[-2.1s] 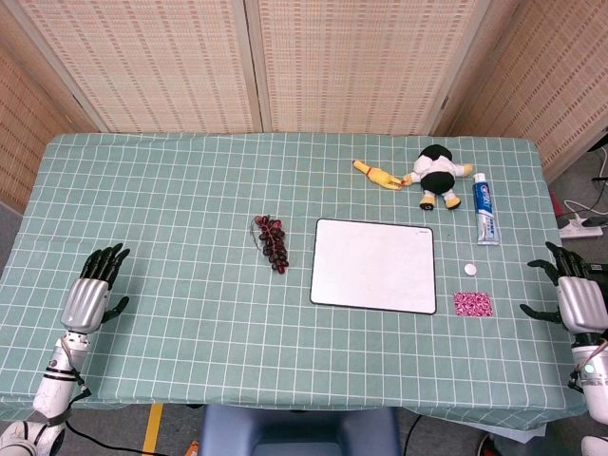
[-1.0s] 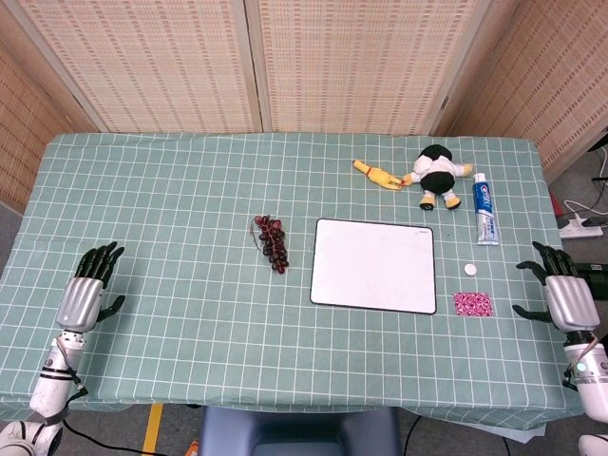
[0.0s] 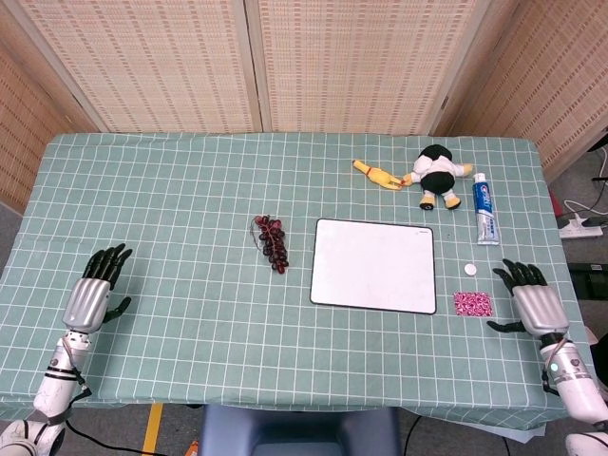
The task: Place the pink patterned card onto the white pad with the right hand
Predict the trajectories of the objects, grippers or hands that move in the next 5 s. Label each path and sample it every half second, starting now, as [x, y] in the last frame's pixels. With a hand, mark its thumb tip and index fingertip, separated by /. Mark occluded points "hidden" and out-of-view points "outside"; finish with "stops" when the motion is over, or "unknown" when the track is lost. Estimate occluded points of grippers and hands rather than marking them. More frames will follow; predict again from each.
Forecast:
pink patterned card: [473, 304] [473, 304] [473, 304] [473, 304] [473, 304] [473, 304] [465, 301] [437, 281] [399, 262] [383, 264] [381, 269]
right robot hand: [488, 323]/[494, 270] [490, 328]/[486, 279] [490, 319]/[483, 281] [484, 321]/[478, 290] [482, 319]/[476, 290] [481, 318]/[476, 290] [474, 315]/[469, 287] [447, 295]/[442, 268] [408, 275]/[403, 249] [394, 277]/[387, 245] [416, 278]/[409, 240]

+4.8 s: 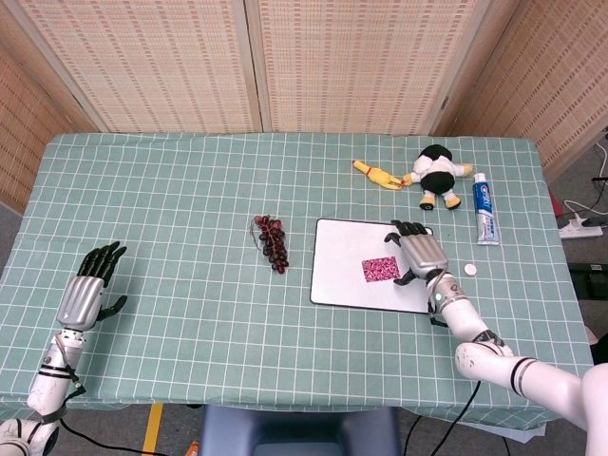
small white round magnet: [470, 270] hidden [470, 270] [470, 270] [470, 270] [470, 270] [470, 270] [464, 268] [429, 265] [395, 266] [389, 268]
right robot hand: [395, 281]/[386, 240] [447, 274]/[444, 238] [475, 271]/[473, 250] [474, 276]/[472, 256] [472, 277]/[470, 258] [471, 277]/[469, 260] [469, 277]/[468, 262] [463, 276]/[461, 261] [429, 272]/[426, 258] [395, 274]/[392, 259] [389, 275]/[385, 261]

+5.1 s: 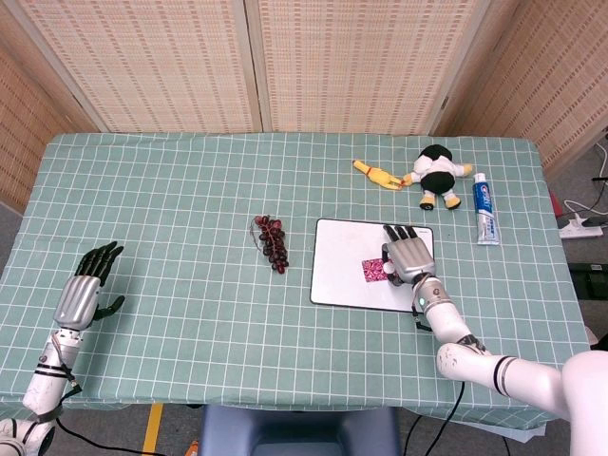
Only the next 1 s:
right robot hand: [389, 276]/[385, 261] [389, 285]/[375, 241] [448, 279]/[452, 228]

